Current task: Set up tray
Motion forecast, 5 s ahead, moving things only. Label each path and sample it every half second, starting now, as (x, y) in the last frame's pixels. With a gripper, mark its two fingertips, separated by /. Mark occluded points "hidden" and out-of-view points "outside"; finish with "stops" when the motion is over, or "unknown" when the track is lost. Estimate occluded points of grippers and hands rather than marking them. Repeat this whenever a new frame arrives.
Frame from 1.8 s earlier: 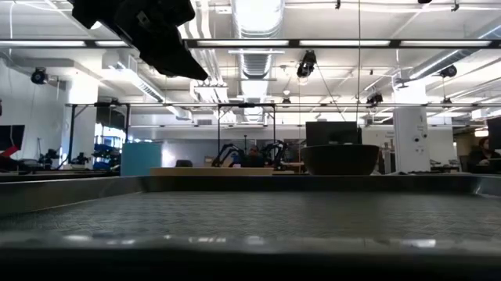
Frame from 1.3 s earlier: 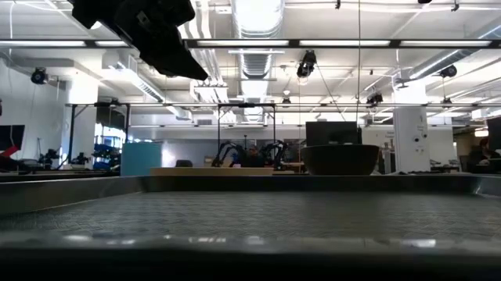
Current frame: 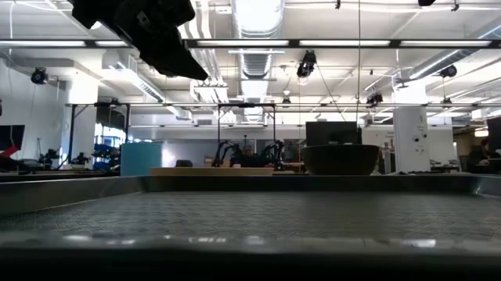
robot's left gripper: (204, 76)/(204, 76) outside outside outside (244, 9)/(244, 9) (241, 16)/(244, 5) (211, 44)/(215, 40) (183, 70)/(190, 67) (166, 82)/(173, 80) (155, 86)/(161, 84) (157, 87)/(163, 85)
robot's right gripper: outside outside outside outside outside outside/(332, 15) (329, 4)/(335, 25) (331, 14)/(337, 33) (333, 19)/(341, 37) (331, 13)/(338, 33) outside

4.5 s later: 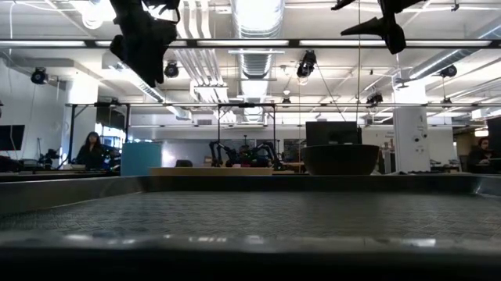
robot's left gripper: (155, 86)/(161, 84) (157, 87)/(163, 85) (140, 88)/(145, 87) (135, 108)/(138, 108) (133, 113)/(136, 114) (135, 119)/(136, 120) (135, 137)/(133, 140) (135, 140)/(131, 144) (142, 136)/(139, 139) (135, 153)/(132, 157) (135, 154)/(135, 156)
robot's right gripper: (331, 13)/(338, 33) outside outside (312, 18)/(320, 40) (302, 49)/(312, 66) stops

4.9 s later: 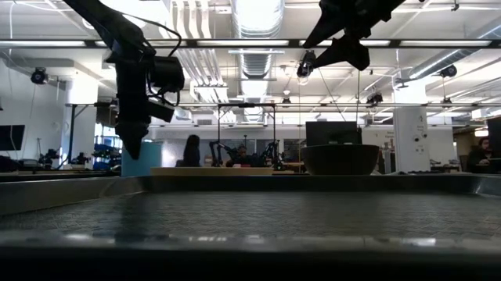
blue mug: (141, 162) (136, 150) (162, 74) (180, 99) (159, 130) (156, 142) (162, 147) (162, 151) stops
robot's left gripper: (135, 153)/(134, 156) (136, 146)/(136, 146) (160, 57)/(160, 57) (164, 100)/(164, 100) (131, 124)/(131, 124) (153, 125)/(153, 125) (160, 132)/(160, 131) (160, 111)/(161, 102) (168, 63)/(168, 52) (165, 30)/(164, 15) (162, 26)/(163, 10)
robot's right gripper: (305, 51)/(312, 67) (304, 50)/(312, 67) (303, 49)/(312, 66) (314, 42)/(322, 64) (328, 46)/(337, 67) (324, 49)/(336, 69) (323, 49)/(336, 69) (324, 50)/(337, 70) (327, 45)/(337, 66) (352, 62)/(363, 81) (341, 77)/(355, 95)

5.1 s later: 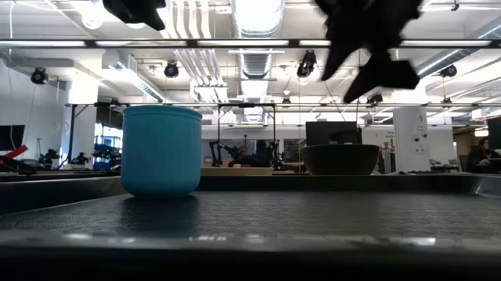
beige plate: (211, 174) (211, 174) (211, 174) (211, 174) (211, 174) (228, 162) (259, 92) (312, 54) (349, 98) (327, 146) (310, 184)
robot's left gripper: (162, 26)/(163, 10) (153, 25)/(154, 9) (148, 29)/(149, 13) (145, 30)/(149, 15) (143, 32)/(147, 16) (143, 32)/(146, 17) (129, 48)/(132, 38) (126, 49)/(128, 40) (127, 51)/(129, 42) (130, 51)/(132, 42) (125, 60)/(127, 52)
robot's right gripper: (320, 86)/(339, 104) (268, 112)/(274, 124) (265, 146)/(257, 142) (248, 171)/(241, 165) (253, 186)/(249, 183) (252, 168)/(252, 168) (283, 65)/(283, 65) (410, 18)/(410, 19) outside outside outside/(464, 112)

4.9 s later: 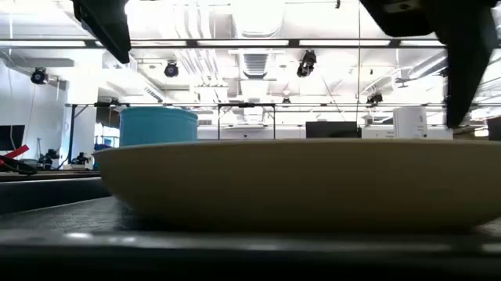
dark ribbed bowl: hidden hidden hidden hidden hidden hidden hidden (317, 76) (312, 77) (294, 82) (294, 101)
robot's left gripper: (125, 60)/(127, 52) (135, 56)/(137, 47) (150, 49)/(152, 38) (151, 50)/(154, 39) (151, 53)/(155, 42) (151, 67)/(155, 58) (148, 75)/(153, 66) (146, 72)/(151, 63) (131, 53)/(134, 38) (116, 44)/(116, 27) (116, 43)/(114, 26)
robot's right gripper: outside/(459, 127) (461, 62)/(438, 62) (366, 114)/(365, 112) (329, 133)/(332, 132) (325, 141)/(326, 140) (331, 163)/(332, 160) (339, 167)/(339, 166) (330, 104)/(329, 104) (391, 60)/(391, 60) (373, 86)/(373, 86) (392, 101)/(388, 101)

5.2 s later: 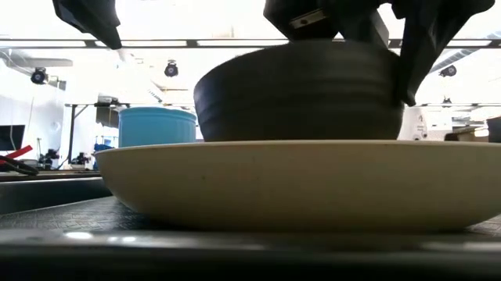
robot's left gripper: (116, 43)/(114, 26) (116, 43)/(115, 27) (117, 43)/(116, 27) (120, 43)/(120, 28) (121, 45)/(122, 29) (137, 55)/(141, 42) (145, 62)/(152, 50) (149, 65)/(156, 54) stops
robot's right gripper: (401, 101)/(380, 103) (445, 53)/(395, 64) (381, 6)/(359, 18) (348, 86)/(350, 88) (379, 121)/(384, 120) (364, 131)/(370, 130) (379, 149)/(384, 148) (377, 152)/(382, 151) (384, 156)/(388, 154) (378, 172)/(381, 171) (382, 179)/(384, 178)

